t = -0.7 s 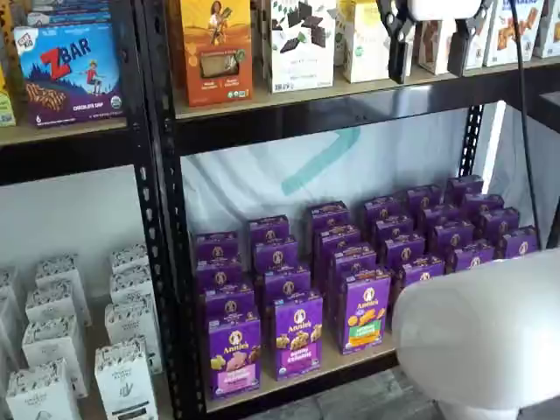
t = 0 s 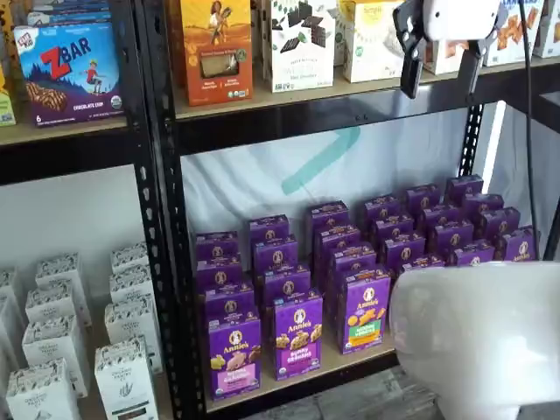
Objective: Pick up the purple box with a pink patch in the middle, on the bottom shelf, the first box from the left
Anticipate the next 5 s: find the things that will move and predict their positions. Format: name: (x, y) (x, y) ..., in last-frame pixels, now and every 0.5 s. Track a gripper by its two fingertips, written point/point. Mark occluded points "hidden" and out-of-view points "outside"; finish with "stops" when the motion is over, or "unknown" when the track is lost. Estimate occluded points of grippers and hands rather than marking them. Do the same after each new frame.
black two-finger gripper with white body: (412, 98)/(468, 94) (395, 137)/(450, 132) (378, 175)/(432, 170) (360, 212)/(414, 209) (346, 250)/(397, 246) (332, 287)/(380, 283) (321, 323)/(367, 315) (305, 345)/(351, 336) (287, 352)/(331, 344) (274, 355)/(316, 345) (263, 353)/(305, 342)

